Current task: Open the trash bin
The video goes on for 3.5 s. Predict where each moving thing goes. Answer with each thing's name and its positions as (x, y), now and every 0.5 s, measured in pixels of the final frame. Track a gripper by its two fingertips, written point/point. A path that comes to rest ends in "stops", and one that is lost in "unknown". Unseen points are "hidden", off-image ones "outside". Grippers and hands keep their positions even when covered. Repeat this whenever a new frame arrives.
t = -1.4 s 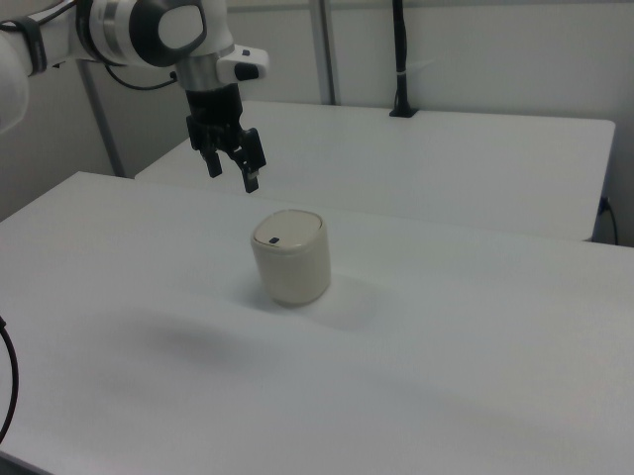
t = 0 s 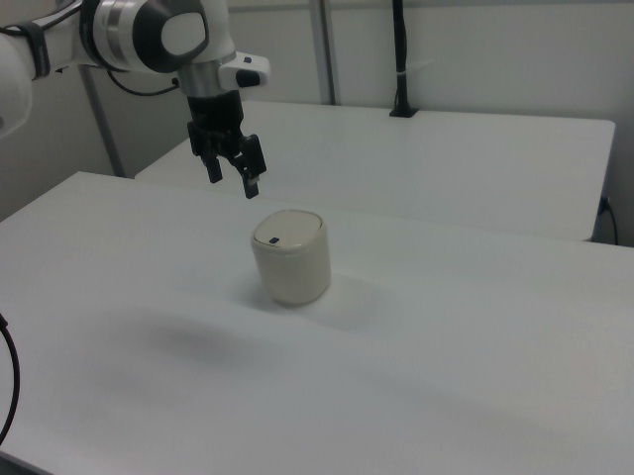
small cream trash bin: (291, 256) (291, 256) (291, 256) (291, 256) (291, 256) (292, 256) (293, 255) (296, 242)
gripper: (253, 196)/(220, 182) (257, 192)/(226, 180) (264, 192)/(256, 188) (267, 209)/(261, 206) (267, 229)/(260, 226) (271, 236)/(264, 233) (272, 237)/(265, 234) (269, 222)/(255, 216)

